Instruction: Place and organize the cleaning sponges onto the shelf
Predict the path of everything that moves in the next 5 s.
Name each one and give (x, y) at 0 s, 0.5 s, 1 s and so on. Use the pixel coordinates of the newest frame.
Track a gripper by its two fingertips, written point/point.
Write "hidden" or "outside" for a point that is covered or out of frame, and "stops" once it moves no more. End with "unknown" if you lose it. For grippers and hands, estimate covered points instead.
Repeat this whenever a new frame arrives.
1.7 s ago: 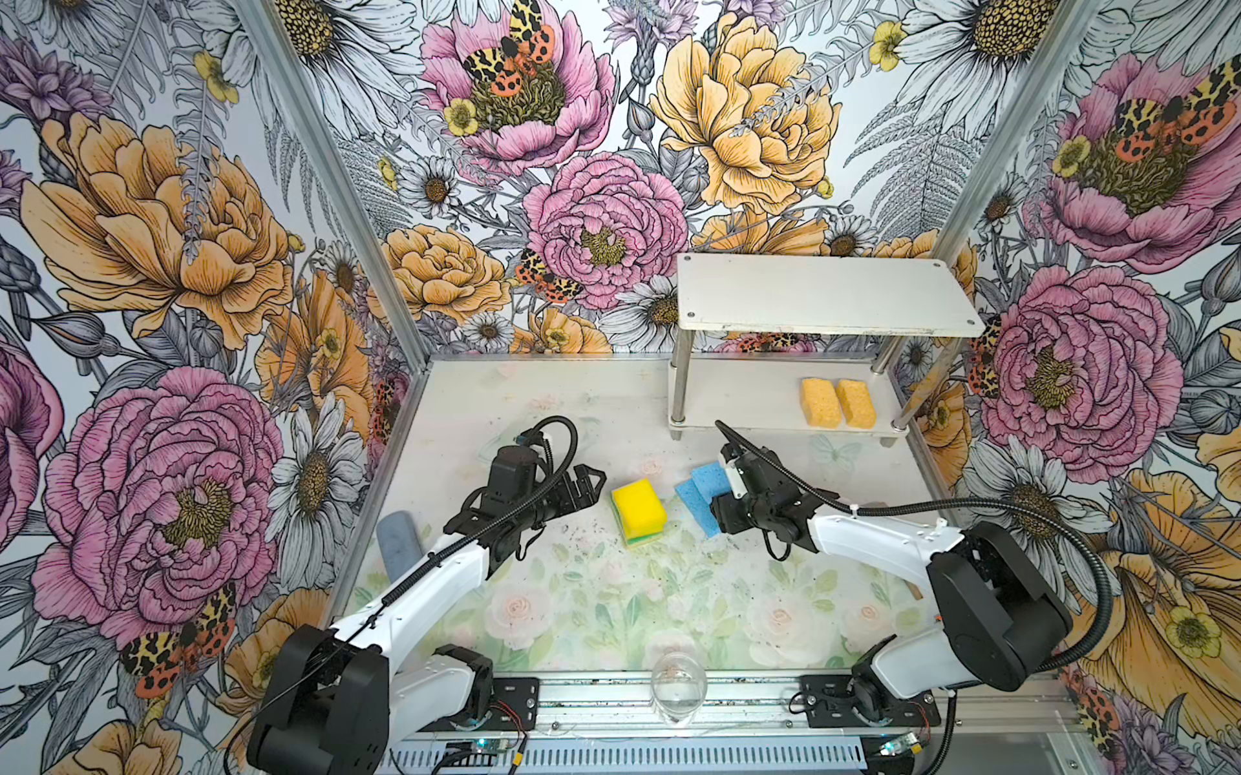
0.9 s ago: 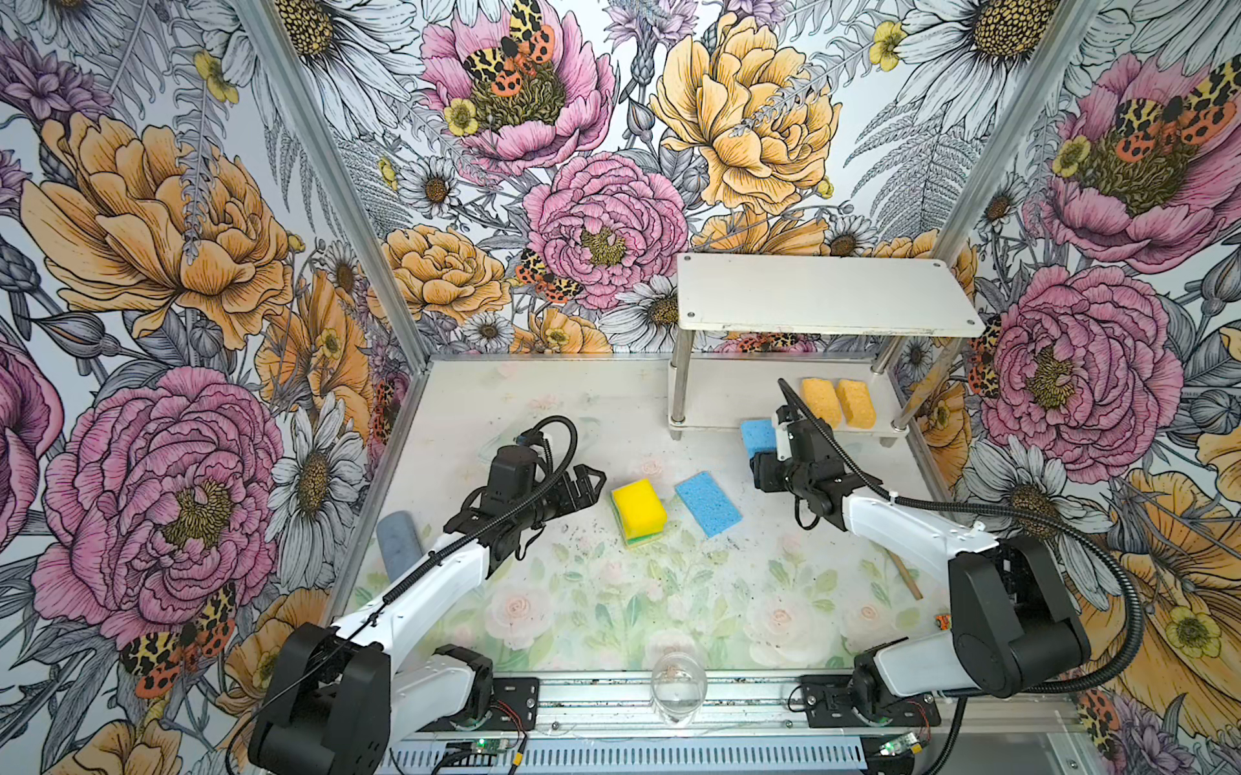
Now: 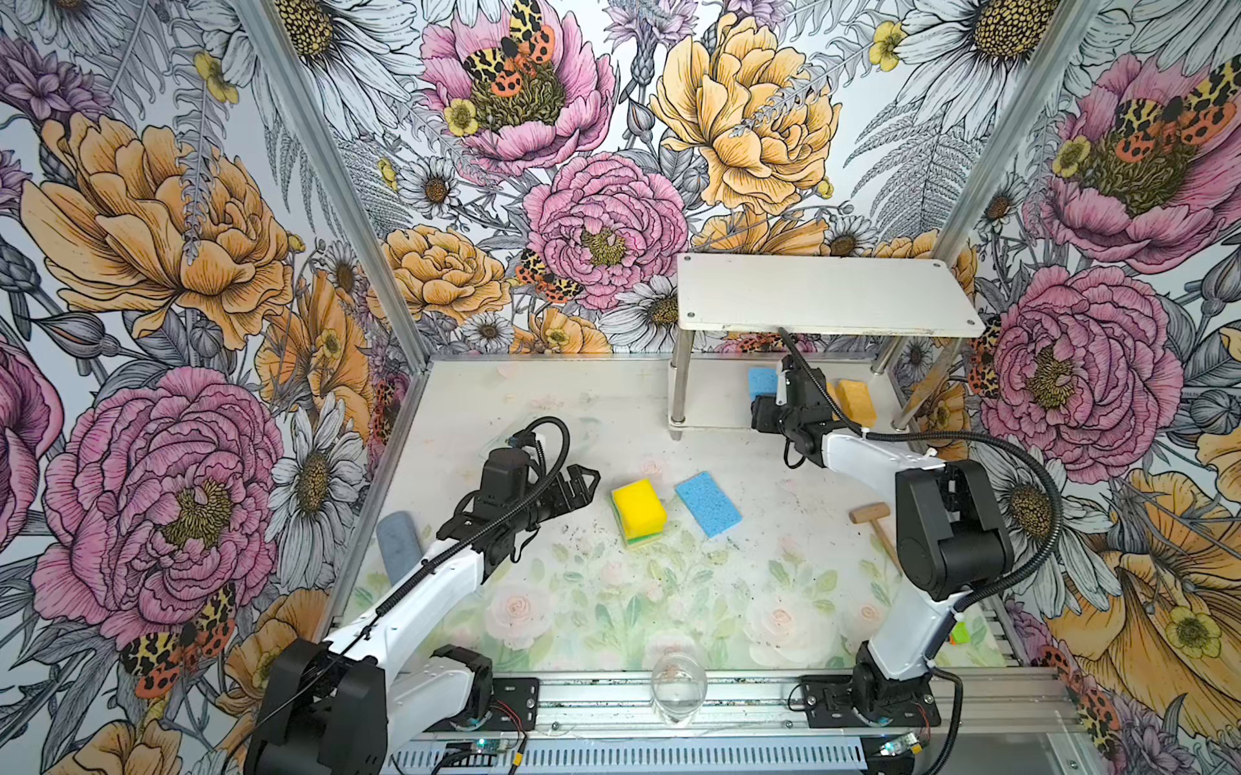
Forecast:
robot's right gripper: (755, 405)/(783, 407) (758, 406)/(788, 409) (756, 402)/(785, 407) (752, 404)/(785, 409) (752, 403)/(787, 408) (754, 397)/(792, 401) (739, 429)/(774, 429) (707, 479)/(739, 472) (701, 497)/(734, 488) (690, 515)/(727, 501) (686, 517)/(722, 501)

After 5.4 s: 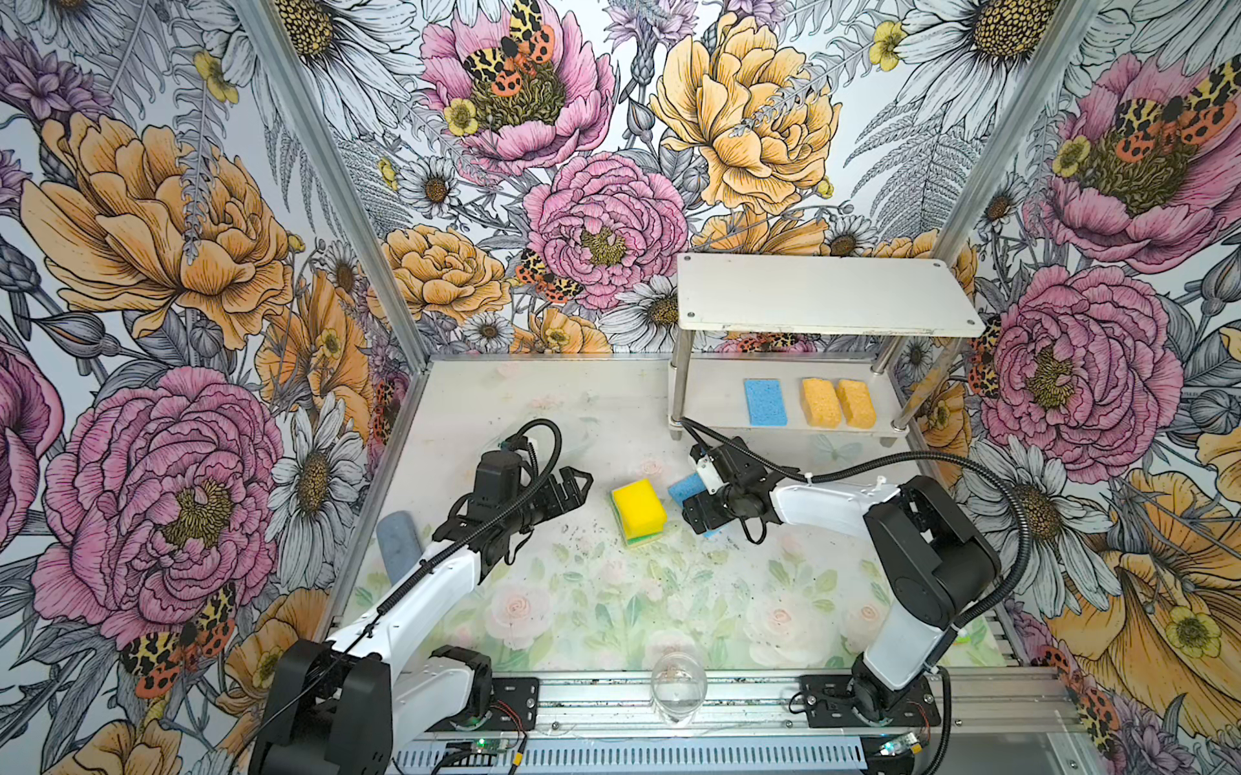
blue sponge: (702, 504) (704, 504) (702, 504) (702, 504) (703, 501) (715, 475) (737, 430) (724, 388) stops
robot's right gripper: (684, 517)/(720, 500) (684, 527)/(720, 509) (688, 523)/(722, 508) (691, 520)/(718, 509) (696, 518)/(719, 510) (710, 494)/(733, 489) (731, 441)/(755, 440) (716, 400)/(740, 401) (711, 401)/(735, 402) stops

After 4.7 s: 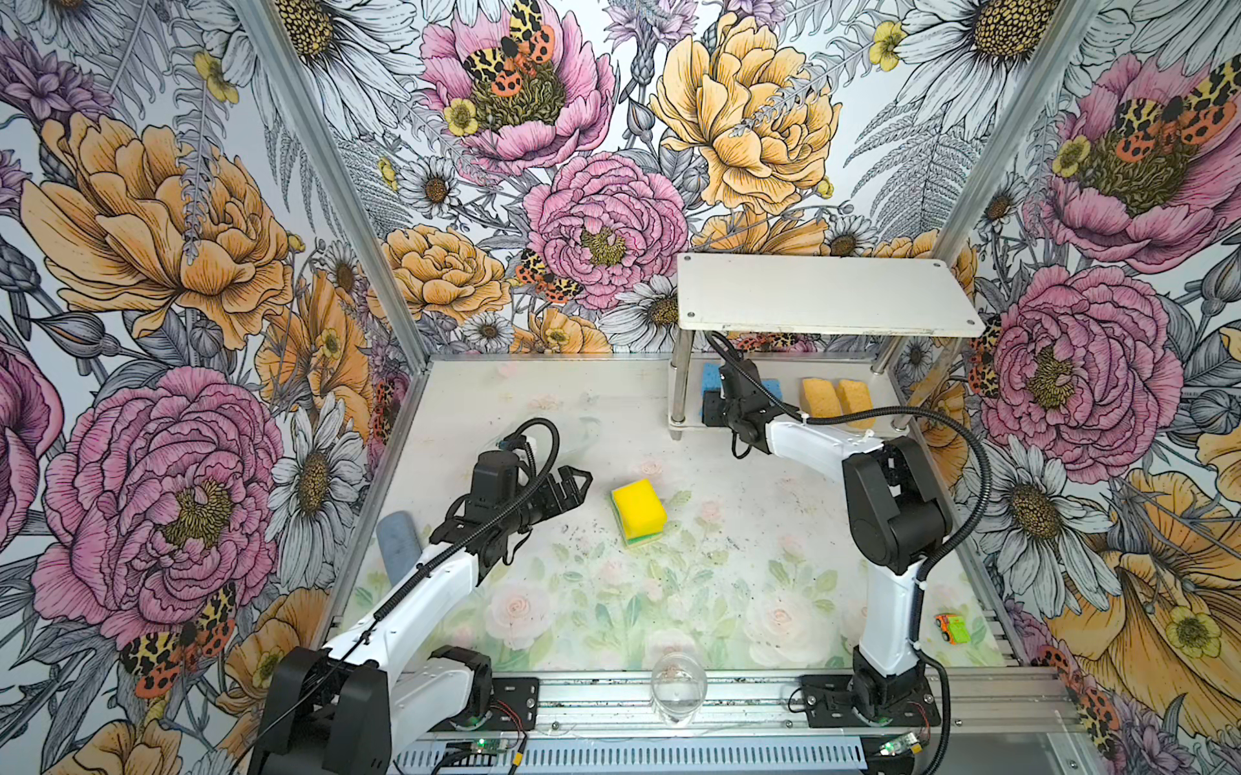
robot's left gripper: (554, 493)/(590, 477) (554, 493)/(590, 477) (554, 494)/(590, 477) (553, 494)/(589, 477) (551, 496)/(587, 479) (553, 494)/(589, 478) (562, 502)/(599, 485) (546, 540)/(588, 516) (557, 541)/(602, 520) (570, 538)/(615, 519) (583, 531)/(627, 513)
robot's right gripper: (707, 401)/(732, 402) (701, 403)/(730, 402) (698, 405)/(733, 404) (699, 402)/(736, 400) (701, 404)/(740, 401) (706, 429)/(747, 423) (695, 472)/(732, 463) (689, 487)/(725, 476) (693, 491)/(731, 480) (701, 489)/(740, 478) (712, 491)/(751, 481)

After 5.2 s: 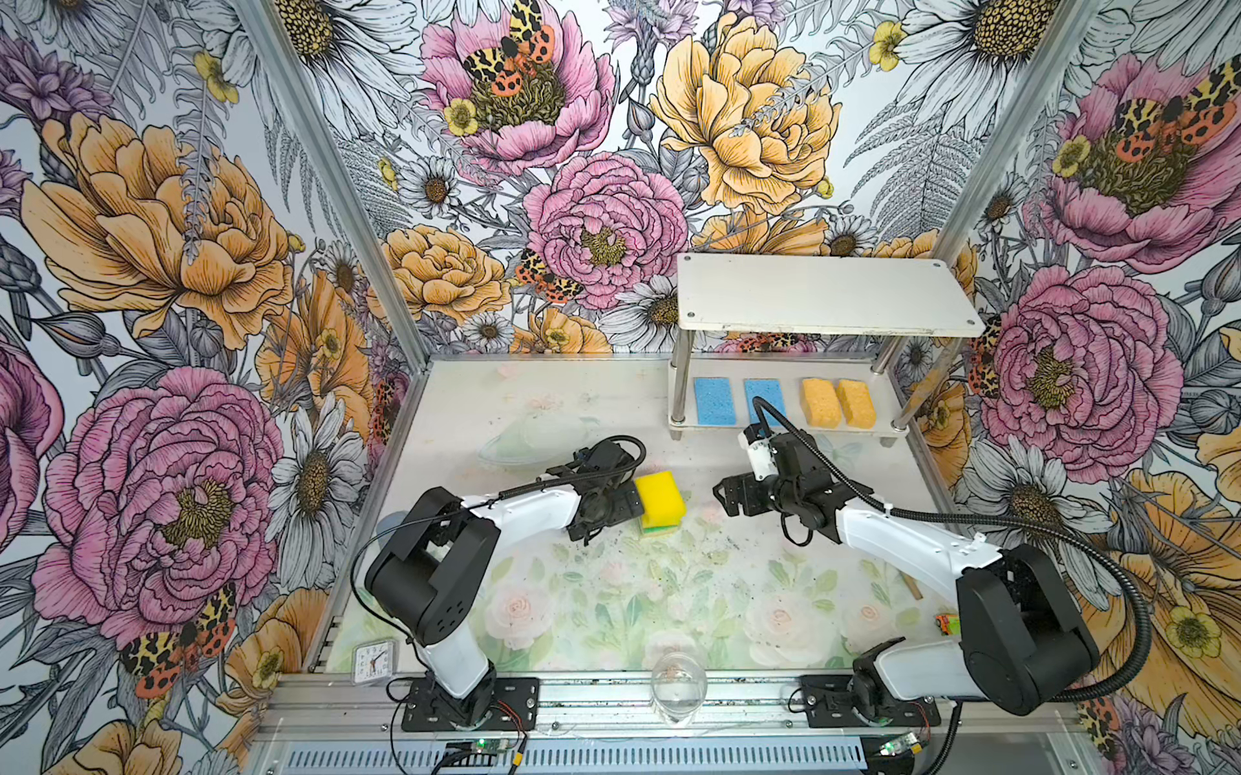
yellow sponge: (659, 498) (680, 492) stops
yellow sponge: (659, 502) (680, 496) stops
green sponge: (657, 508) (676, 501) stops
robot's left gripper: (590, 525)/(634, 507) (612, 514)/(656, 499) (619, 510)/(662, 496) (604, 520)/(648, 505) (593, 507)/(639, 494) (580, 507)/(622, 495) (585, 500)/(624, 488) stops
robot's right gripper: (715, 491)/(755, 481) (720, 489)/(760, 480) (722, 489)/(762, 481) (720, 484)/(760, 483) (705, 472)/(746, 478) (678, 475)/(726, 477) (669, 485)/(718, 483) (664, 487)/(713, 482) (656, 494)/(704, 486) stops

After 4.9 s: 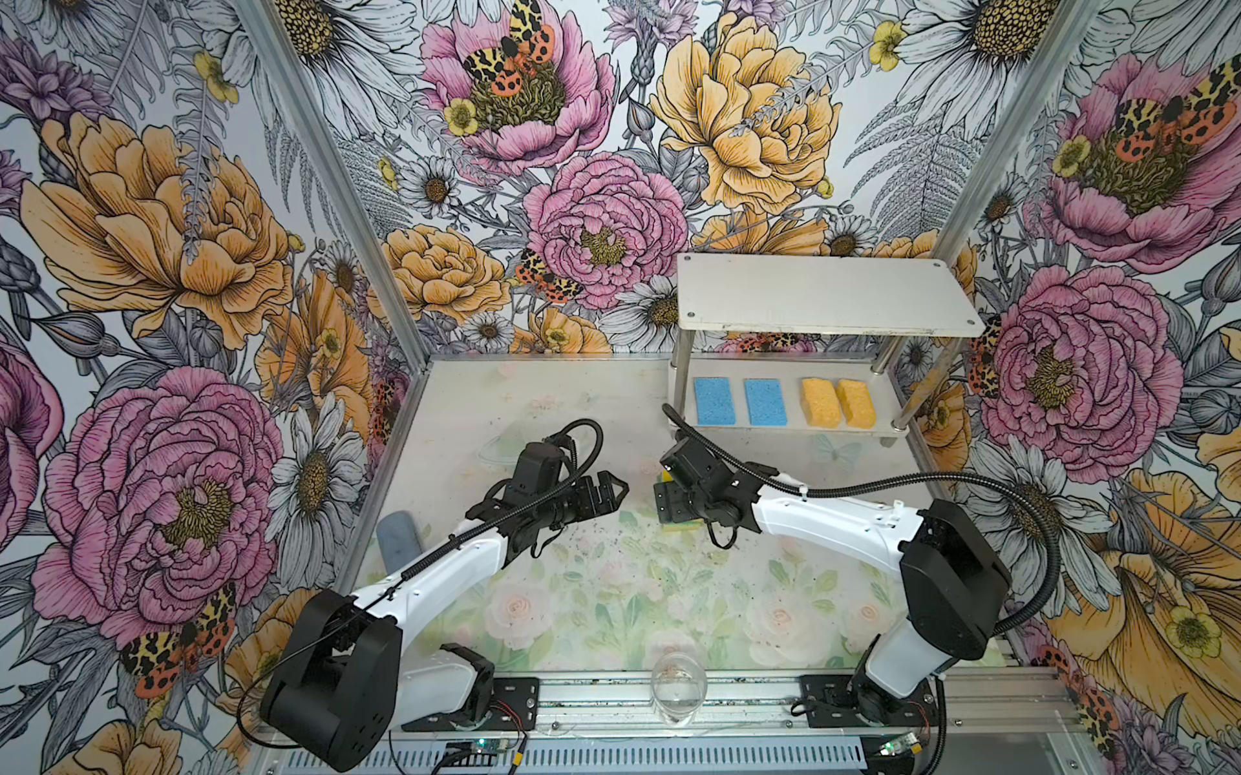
yellow sponge: (683, 492) (683, 492) (683, 492) (683, 492) (683, 492) (683, 492) (682, 493) (681, 494) (679, 493) (685, 486) (706, 457)
robot's right gripper: (660, 500)/(704, 491) (662, 500)/(705, 492) (665, 498)/(703, 491) (670, 497)/(700, 491) (671, 497)/(701, 491) (667, 499)/(709, 491) (668, 500)/(708, 492) (671, 501)/(701, 496) (671, 500)/(698, 494) (676, 494)/(701, 490) (700, 467)/(723, 463)

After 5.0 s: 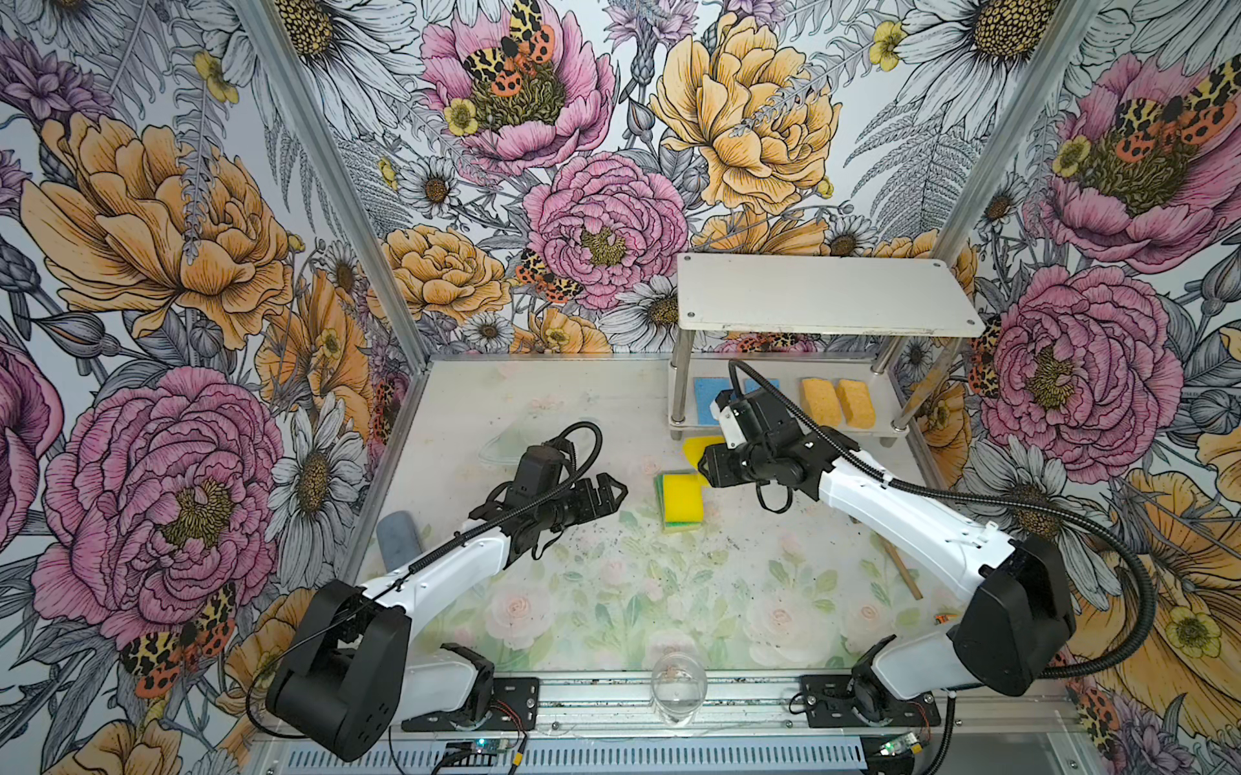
yellow sponge: (706, 457) (774, 391) (888, 319) (924, 291) (919, 293) stops
robot's right gripper: (700, 467)/(723, 463) (767, 403)/(793, 399) (877, 327)/(907, 327) (915, 298)/(943, 299) (906, 299)/(932, 300) (897, 300)/(929, 300) (888, 301)/(927, 301) (886, 299)/(935, 302) (888, 294)/(940, 300) (902, 277)/(962, 283) (867, 336)/(929, 339)

